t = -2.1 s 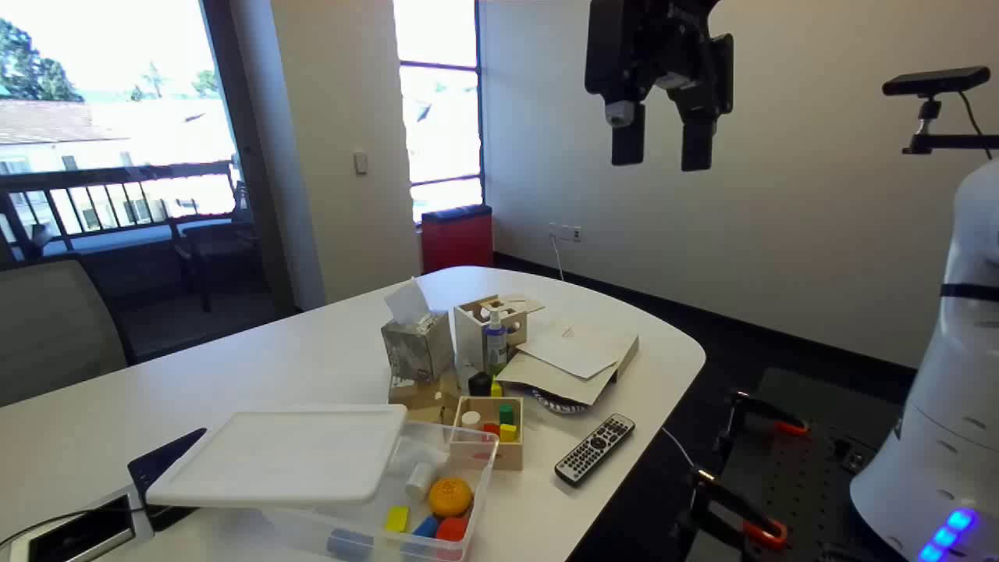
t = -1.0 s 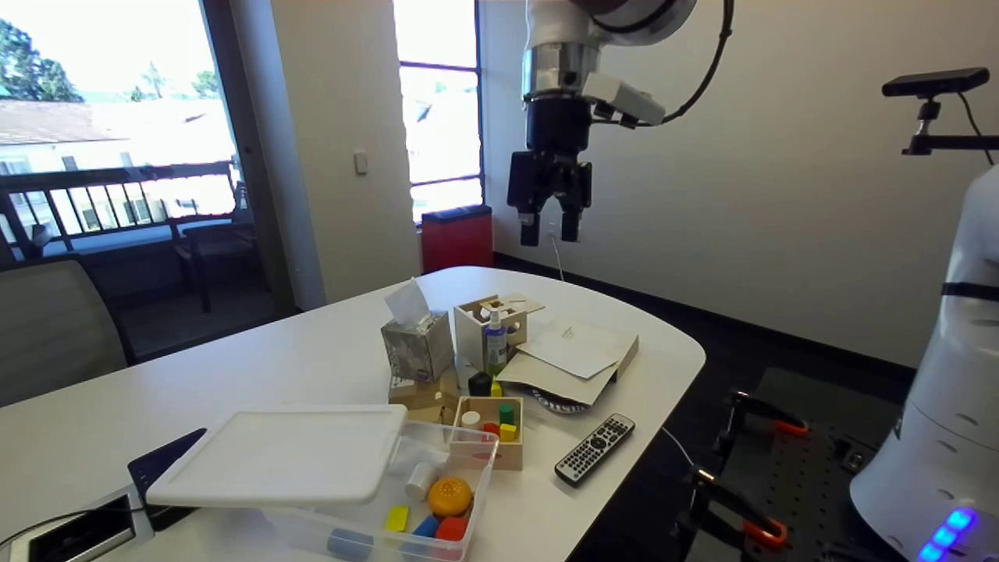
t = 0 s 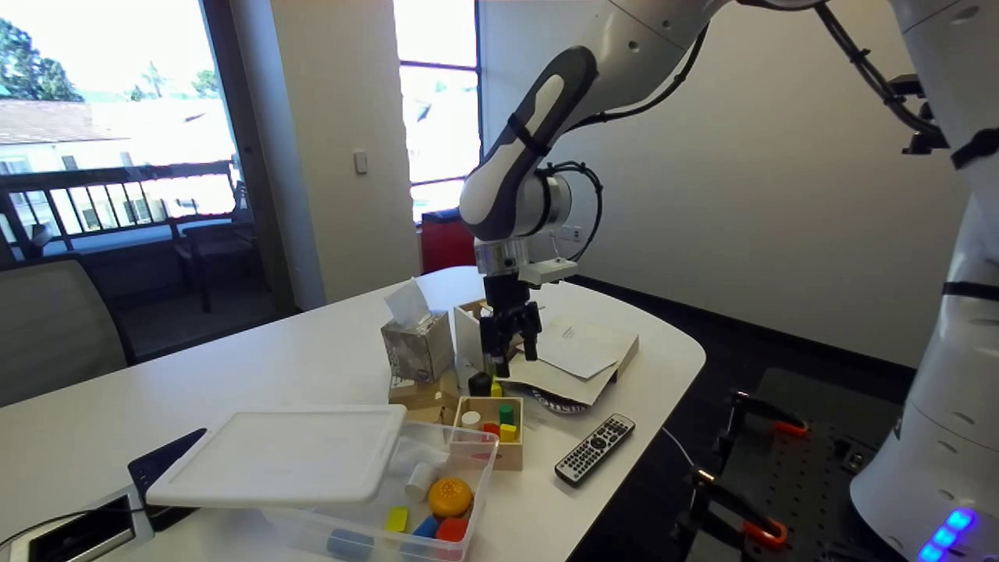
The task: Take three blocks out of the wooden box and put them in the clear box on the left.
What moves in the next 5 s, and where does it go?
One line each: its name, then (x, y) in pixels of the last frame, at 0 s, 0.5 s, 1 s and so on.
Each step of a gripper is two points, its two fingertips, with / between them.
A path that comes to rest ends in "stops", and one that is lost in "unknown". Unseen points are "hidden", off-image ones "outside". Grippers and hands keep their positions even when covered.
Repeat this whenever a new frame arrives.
gripper: (530, 359)/(505, 375) (525, 385)/(500, 403) (516, 406)/(489, 424) (512, 411)/(485, 429) (510, 413)/(482, 431) (512, 415)/(484, 433) (517, 418)/(488, 436) (514, 422)/(485, 441) (515, 421)/(485, 439) (511, 428)/(496, 437) (508, 430)/(502, 433)

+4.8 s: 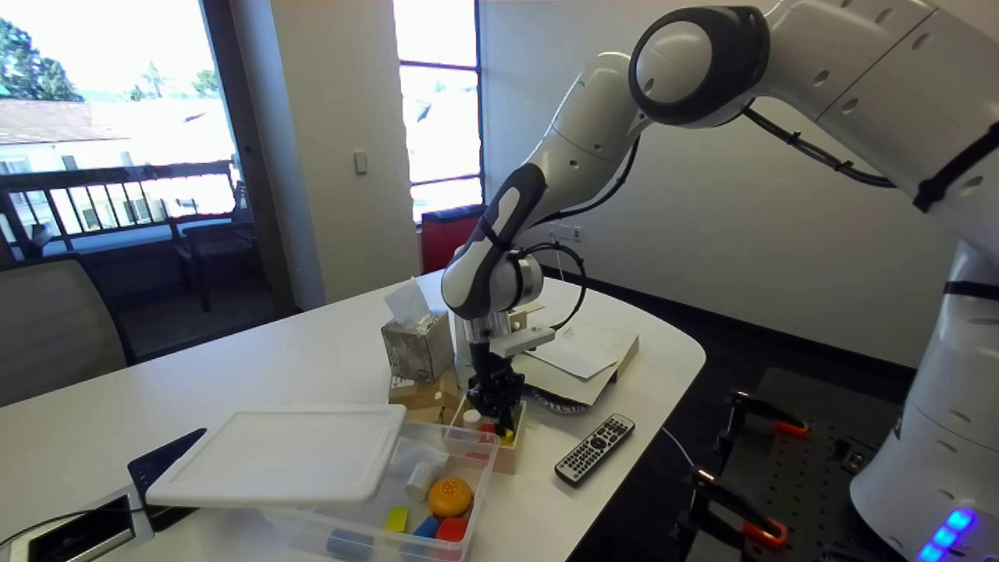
yellow rectangular block: (506, 442) (504, 439) (475, 404) (446, 397) (434, 439) (428, 487) (420, 508) stops
gripper: (507, 431)/(501, 434) (506, 428)/(500, 431) (485, 393)/(479, 396) (443, 373)/(435, 376) (438, 422)/(431, 426) (438, 446)/(422, 456) (449, 383)/(414, 396) (492, 361)/(458, 371) (509, 381)/(474, 392) (514, 394)/(479, 407) (514, 399)/(479, 412)

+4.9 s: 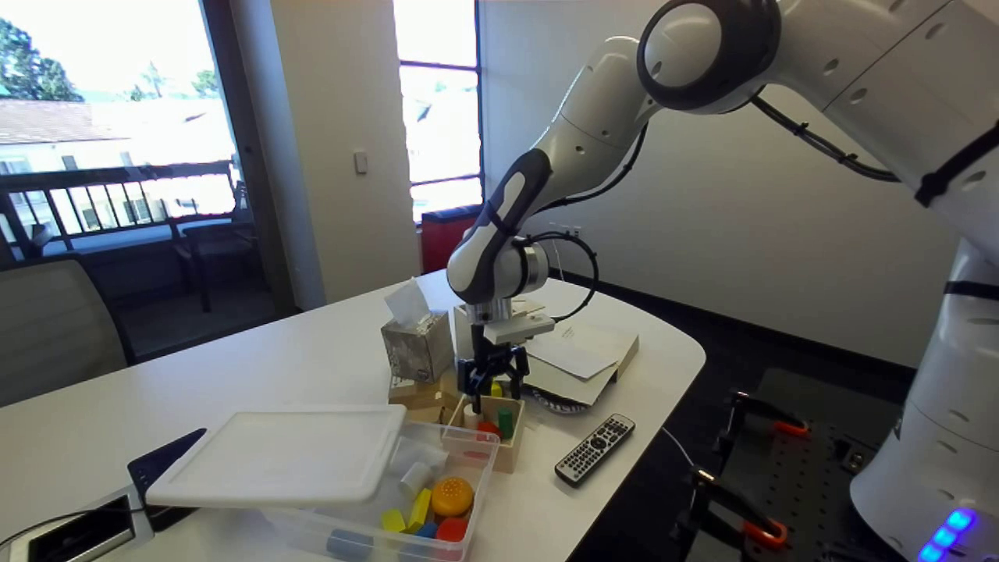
green cylinder block: (506, 423) (506, 423) (506, 423) (505, 423) (502, 425) (498, 426) (493, 423) (478, 407) (448, 378) (435, 398) (444, 446)
gripper: (514, 398)/(479, 411) (514, 402)/(479, 414) (512, 405)/(476, 416) (510, 411)/(474, 421) (511, 413)/(475, 423) (503, 422)/(486, 426) (501, 422)/(488, 426) (490, 401)/(477, 403) (457, 371)/(442, 373) (442, 389)/(427, 391) (452, 438)/(437, 441)

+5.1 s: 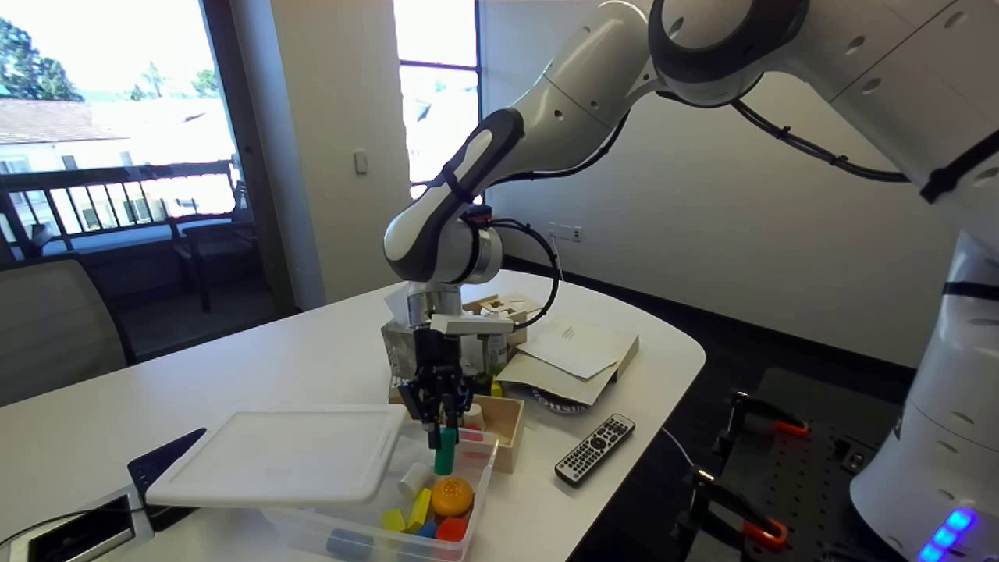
yellow rectangular block: (420, 509) (416, 511) (403, 520) stops
green cylinder block: (445, 453) (429, 491) stops
gripper: (452, 443)/(436, 447) (443, 450)/(413, 461) (458, 408)/(417, 421) (476, 384)/(437, 396) (485, 390)/(446, 405) (492, 397)/(455, 412) (495, 400)/(458, 416) stops

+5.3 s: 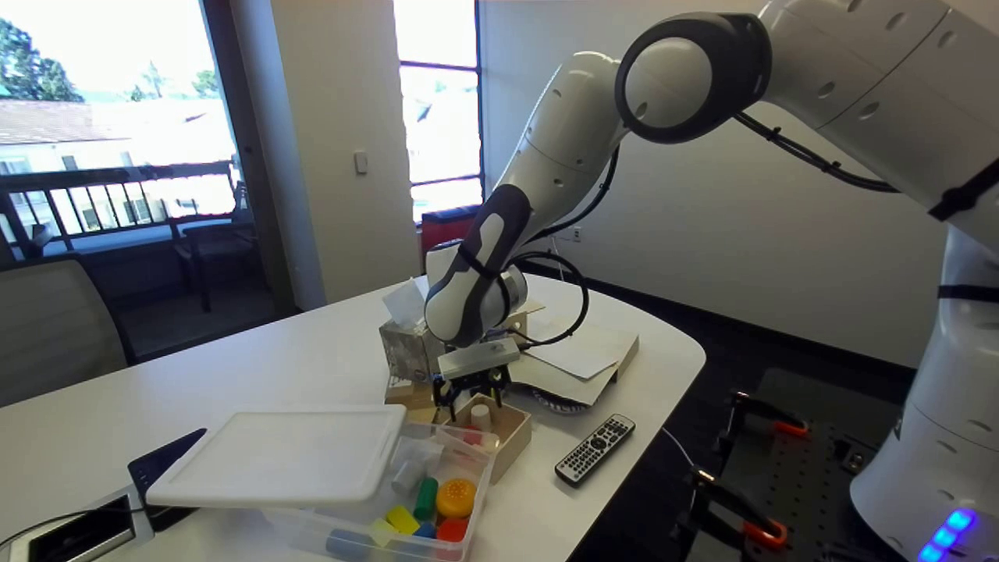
gripper: (496, 404)/(455, 417) (509, 407)/(466, 417) (513, 407)/(469, 414) (514, 409)/(471, 413) (513, 413)/(470, 416) (506, 413)/(464, 414) (509, 413)/(468, 412) (510, 412)/(470, 411) stops

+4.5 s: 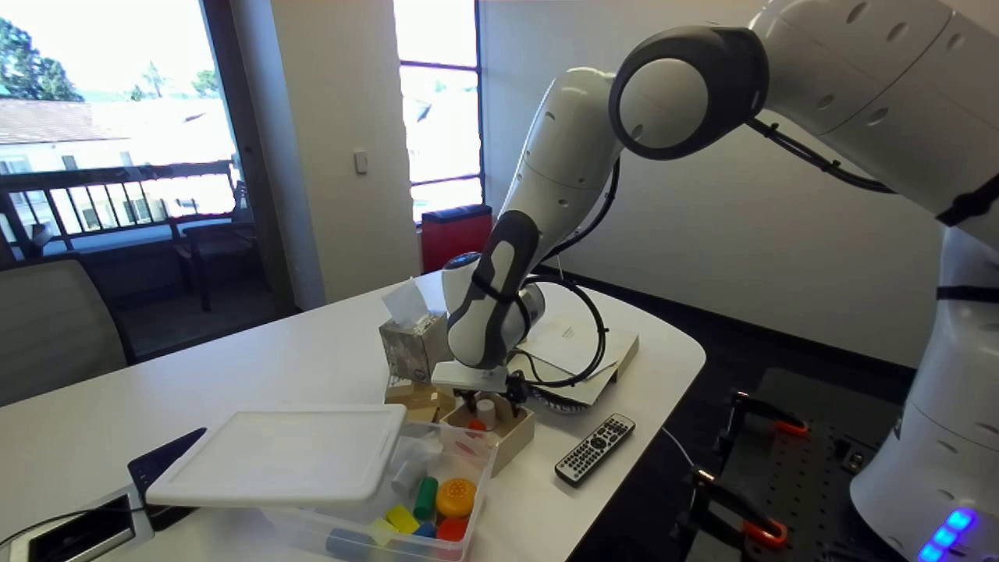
pale wooden cylinder block: (485, 414) (488, 412) (489, 412) (489, 412) (491, 413) (495, 415) (482, 408) (469, 401) (439, 407) (419, 422) (420, 453)
gripper: (514, 413)/(474, 409) (516, 411)/(477, 407) (517, 408)/(479, 404) (517, 408)/(478, 405) (512, 409)/(480, 406) (509, 416)/(493, 415) (503, 413)/(487, 411) (483, 399)/(465, 398) (450, 404)/(430, 404) (428, 419)/(405, 420) (437, 424)/(403, 428)

